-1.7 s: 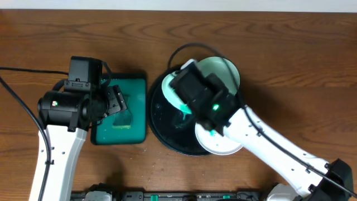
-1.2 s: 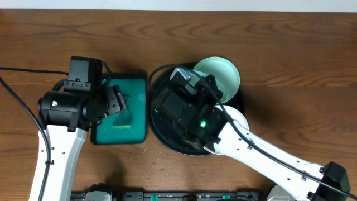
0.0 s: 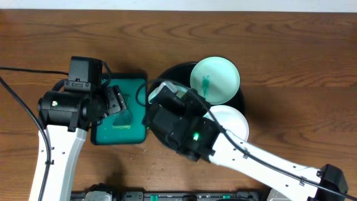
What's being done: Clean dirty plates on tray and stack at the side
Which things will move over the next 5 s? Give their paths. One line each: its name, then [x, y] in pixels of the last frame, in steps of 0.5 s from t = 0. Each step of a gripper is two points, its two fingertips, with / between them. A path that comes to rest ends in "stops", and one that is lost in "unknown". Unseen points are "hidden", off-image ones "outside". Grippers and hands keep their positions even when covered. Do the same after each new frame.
mint green plate: [175, 97] [205, 78] [235, 59] [277, 71] [286, 84] stops
white plate: [222, 130] [222, 130] [222, 130] [222, 130] [222, 130] [222, 130] [222, 130] [222, 130] [222, 130] [219, 130] [206, 126]
robot's right gripper: [194, 91]/[194, 91] [205, 92]/[205, 92] [260, 73]/[260, 73] [299, 91]/[299, 91] [302, 102]/[303, 104] [300, 89]/[304, 94] [272, 98]/[278, 101] [256, 122]/[263, 125] [241, 129]/[250, 131] [243, 136]/[244, 136] [229, 128]/[229, 128]

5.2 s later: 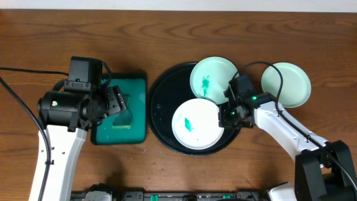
stained mint green plate: [215, 80] [215, 80] [218, 80] [220, 80] [221, 80] [222, 81] [223, 82] stops
white plate: [198, 124] [197, 123] [195, 123] [193, 123] [192, 123] stops
green sponge: [122, 117] [122, 117] [122, 117] [122, 117] [122, 117] [122, 116] [123, 111] [123, 86] [122, 70] [120, 67] [120, 67]
robot's left gripper: [98, 108]/[123, 99] [98, 108]/[123, 99] [102, 107]/[119, 101] [110, 105]/[126, 100] [119, 110]/[132, 107] [118, 115]/[129, 111] [125, 110]/[126, 110] [125, 94]/[126, 94] [121, 77]/[123, 77] [117, 76]/[119, 76] [117, 75]/[119, 76]
robot's right gripper: [222, 123]/[222, 123] [220, 123]/[220, 123] [217, 124]/[217, 124] [215, 122]/[215, 122] [214, 123]/[214, 123] stops

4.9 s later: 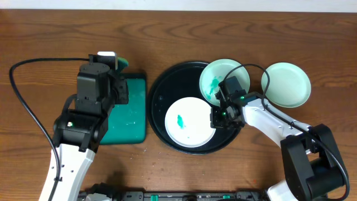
green sponge: [120, 67] [120, 67] [122, 106] [136, 108] [151, 111] [169, 117] [188, 123] [202, 125] [194, 130] [182, 127] [169, 123]
robot's left gripper: [117, 75]/[119, 75] [117, 75]/[119, 75] [122, 97]/[123, 97] [128, 107]/[130, 106] [156, 102]/[157, 101] [183, 118]/[185, 119] [200, 119]/[202, 119] [214, 125]/[215, 124] [200, 132]/[201, 132] [179, 119]/[180, 119] [167, 119]/[169, 119]

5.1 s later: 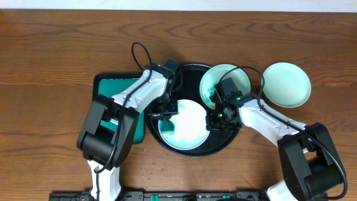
white plate: [184, 124] [185, 126] [187, 127] [187, 127] [187, 127] [187, 127] [183, 125] [179, 124] [188, 129] [204, 137] [220, 146]
green sponge: [166, 123] [184, 125] [201, 128] [186, 117] [153, 112] [118, 108] [119, 111] [120, 113] stops
robot's left gripper: [169, 121]/[170, 121] [194, 130]/[195, 130] [208, 126]/[209, 126] [192, 113]/[193, 113] [155, 103]/[157, 103] [118, 101]/[119, 101] [117, 109]/[131, 105] [120, 97]/[143, 92] [120, 102]/[144, 98] stops
robot's right gripper: [208, 129]/[208, 129] [210, 130]/[210, 130] [210, 131]/[210, 131] [211, 131]/[211, 131] [211, 131]/[211, 131] [210, 130]/[210, 130] [210, 130]/[210, 130] [207, 128]/[207, 128] [195, 128]/[195, 128] [219, 110]/[219, 110] [248, 147]/[248, 147]

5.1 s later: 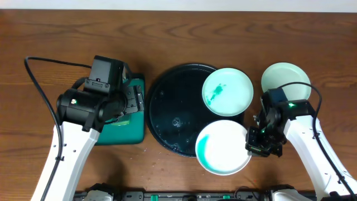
white plate: [224, 147] [210, 123] [195, 98] [193, 88] [196, 88] [197, 93] [199, 99] [199, 104] [222, 83] [287, 79] [300, 95]
robot's right gripper: [249, 153]/[249, 153] [226, 133]/[226, 133] [215, 97]/[215, 97] [219, 82]/[219, 82] [215, 83]/[215, 83] [210, 82]/[210, 82] [209, 83]/[209, 83] [217, 98]/[217, 98] [249, 81]/[249, 81] [314, 92]/[314, 92] [314, 102]/[316, 105]

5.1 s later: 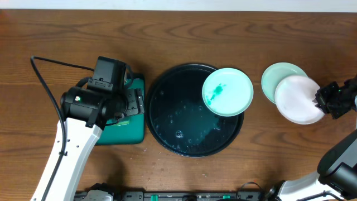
mint green plate: [286, 85] [286, 85] [286, 85] [286, 85] [286, 85] [286, 85] [286, 85] [286, 85] [286, 84] [282, 80] [280, 79]
white plate: [300, 99] [306, 112] [306, 112] [306, 113] [300, 109] [293, 104] [294, 95] [292, 89] [286, 86] [282, 80] [280, 78]
robot's right gripper: [314, 101]/[316, 104] [318, 116]/[318, 117] [326, 134]/[326, 134] [319, 132]/[324, 140] [305, 130]/[306, 131] [306, 124]/[306, 124] [315, 115]/[315, 115] [303, 109]/[303, 109] [301, 103]/[303, 107] [296, 88]/[299, 92] [278, 86]/[282, 90]

